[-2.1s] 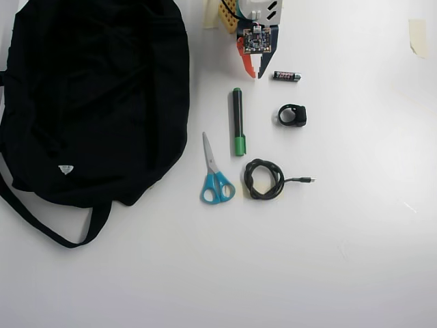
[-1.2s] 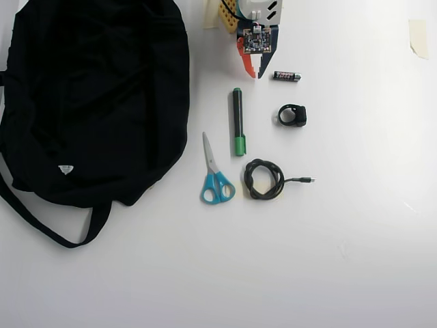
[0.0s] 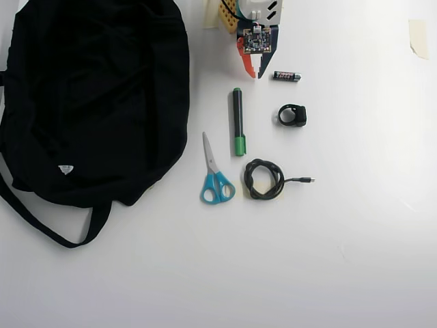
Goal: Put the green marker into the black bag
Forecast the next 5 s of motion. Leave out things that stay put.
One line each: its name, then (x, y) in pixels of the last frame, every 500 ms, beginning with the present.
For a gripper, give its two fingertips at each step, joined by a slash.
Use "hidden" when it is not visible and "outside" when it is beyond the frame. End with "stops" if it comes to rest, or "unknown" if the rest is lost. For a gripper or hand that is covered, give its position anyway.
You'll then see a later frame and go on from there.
gripper: (261, 81)/(261, 81) (262, 87)/(262, 87) (271, 100)/(271, 100) (286, 116)/(286, 116) (293, 148)/(293, 148) (300, 183)/(300, 183) (299, 184)/(299, 184) (286, 169)/(286, 169) (273, 131)/(273, 131) (270, 114)/(270, 114) (270, 114)/(270, 114)

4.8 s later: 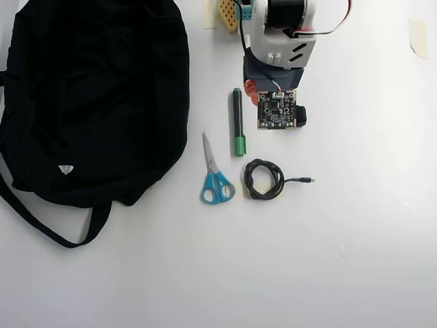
gripper: (270, 114)/(270, 114) (269, 112)/(269, 112) (266, 102)/(266, 102) (264, 103)/(256, 109) (263, 106)/(255, 112) (251, 111)/(243, 116) (251, 111)/(243, 116) (251, 113)/(238, 121) (254, 113)/(239, 123) (255, 116)/(241, 127) (255, 120)/(243, 129)

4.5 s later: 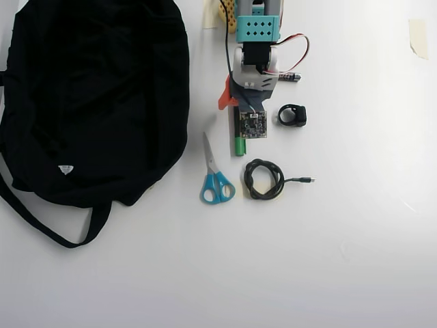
green marker: (238, 122) (239, 122) (239, 122) (242, 121) (245, 121) (249, 120) (252, 115) (241, 105) (175, 81) (146, 75) (126, 73)
gripper: (255, 116)/(241, 127) (255, 120)/(243, 129) (255, 120)/(243, 128) (255, 120)/(252, 122) (255, 119)/(252, 122) (257, 119)/(253, 122) (260, 116)/(256, 118) (257, 111)/(252, 113) (197, 100)/(193, 100) (125, 90)/(120, 88) (165, 88)/(157, 86)

